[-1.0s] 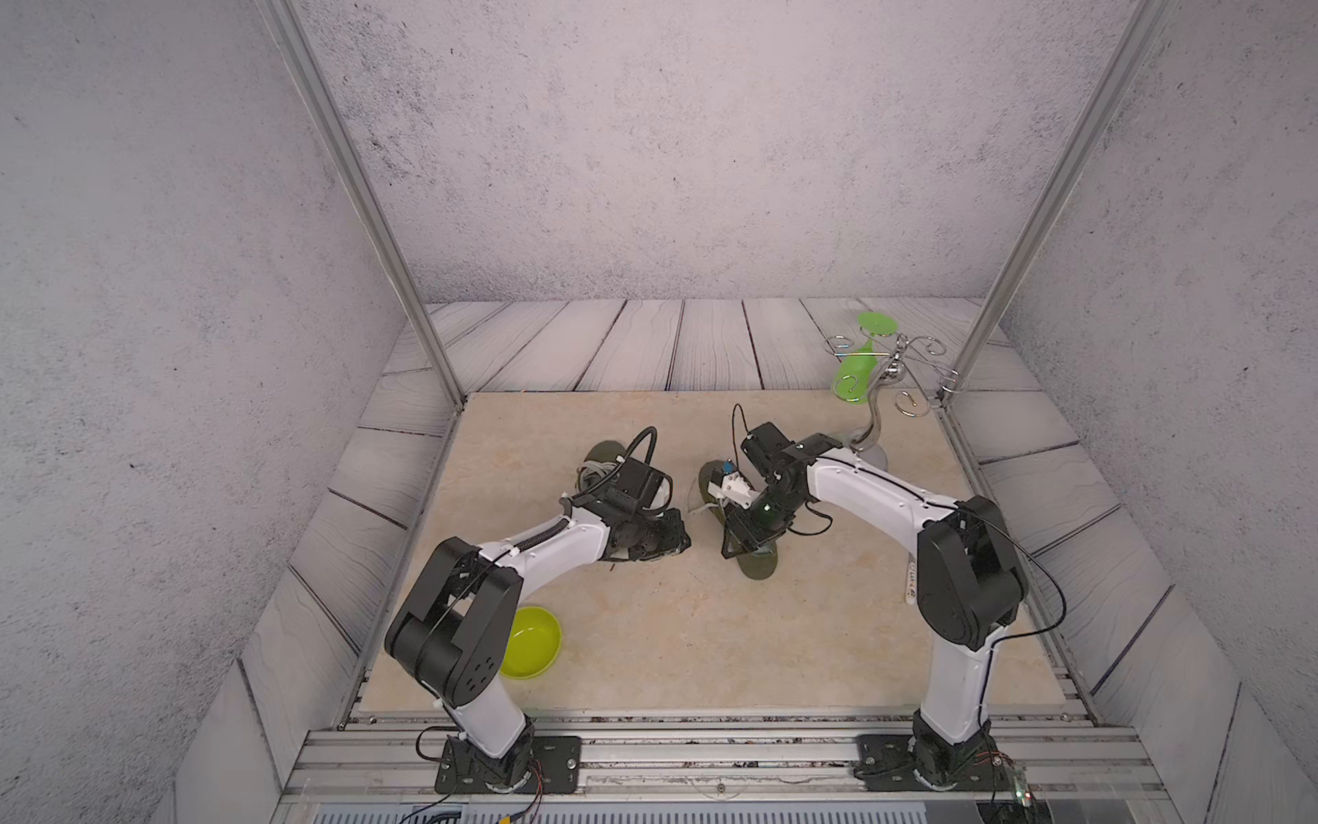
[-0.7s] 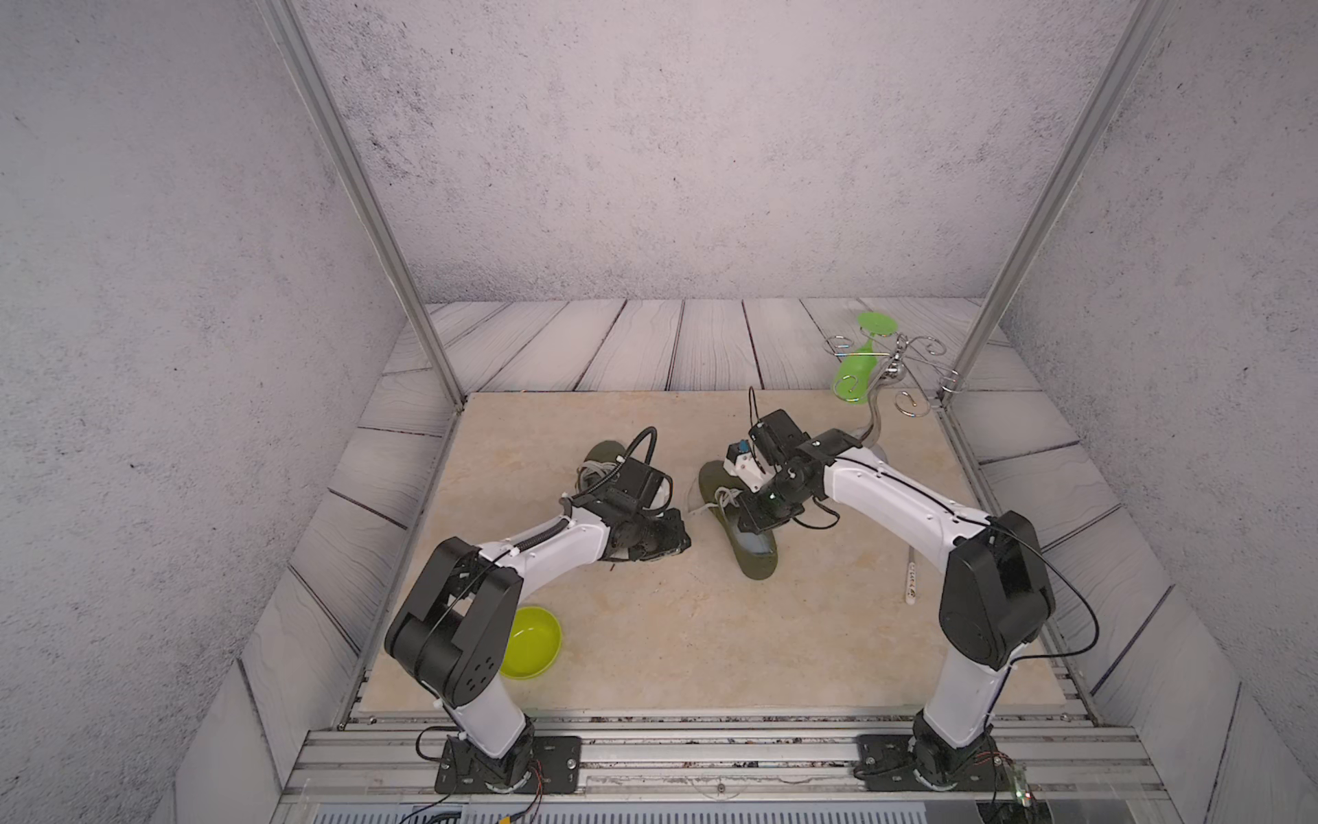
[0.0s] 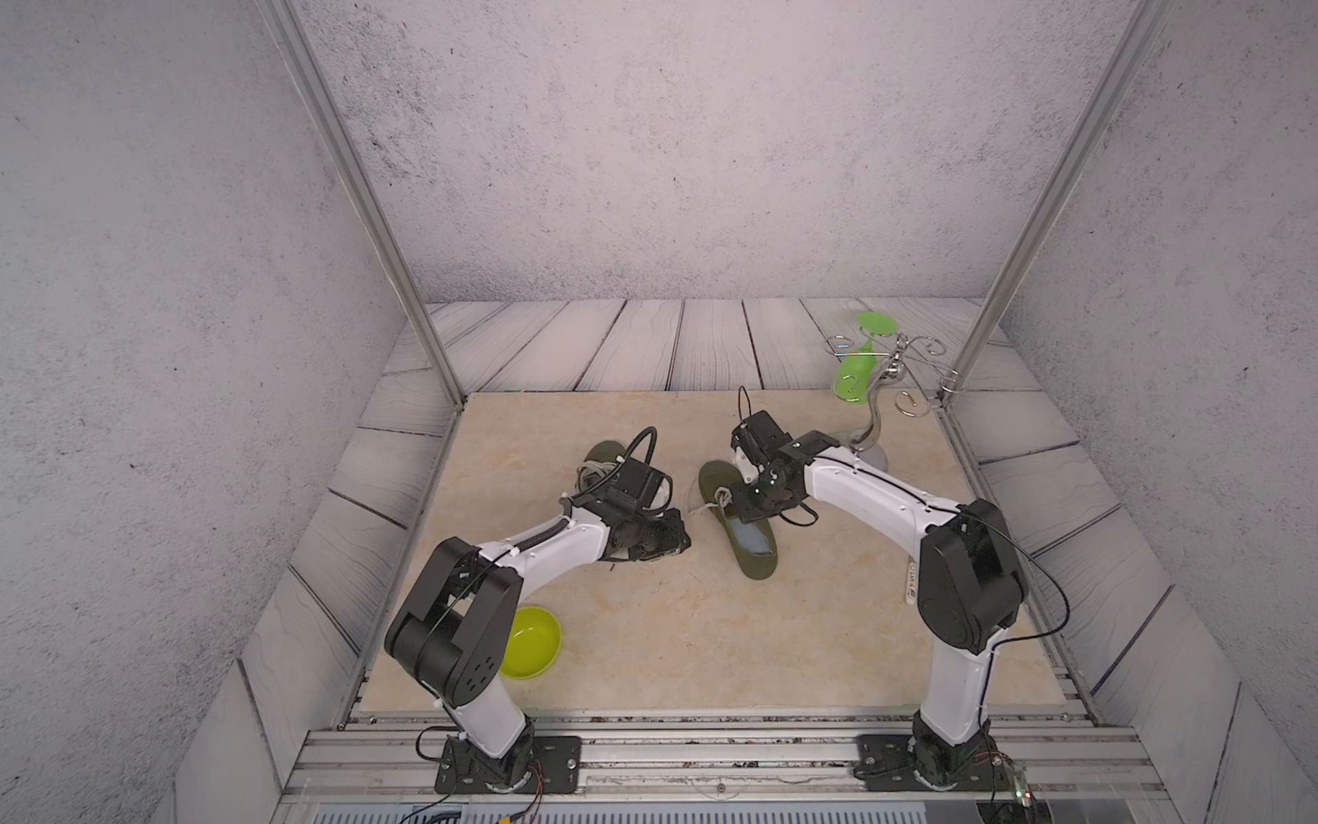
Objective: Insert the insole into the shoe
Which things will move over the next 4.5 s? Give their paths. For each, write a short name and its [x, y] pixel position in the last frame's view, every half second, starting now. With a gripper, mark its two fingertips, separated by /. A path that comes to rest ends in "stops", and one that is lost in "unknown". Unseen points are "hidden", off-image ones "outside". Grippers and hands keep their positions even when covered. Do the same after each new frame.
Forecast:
olive green shoe: [737, 519] [737, 519] [737, 519] [730, 518] [704, 513] [679, 504] [658, 501] stops
grey-blue insole: [745, 529] [745, 529] [745, 529] [735, 526] [709, 522] [684, 512] [658, 509] stops
robot's left gripper: [680, 545]/[689, 543] [679, 545]/[689, 543] [677, 546]/[687, 544] [654, 523]/[664, 520] [616, 510]/[627, 507] [590, 509]/[601, 504] [583, 511]/[594, 507] [578, 514]/[590, 509] [523, 497]/[575, 483] [493, 506]/[545, 500]
robot's right gripper: [744, 513]/[748, 512] [747, 519]/[767, 510] [753, 536]/[771, 528] [765, 531]/[766, 531] [729, 519]/[730, 518] [705, 515]/[706, 515] [677, 515]/[678, 515] [658, 518]/[681, 521] [749, 481]/[800, 479] [902, 510]/[956, 527]

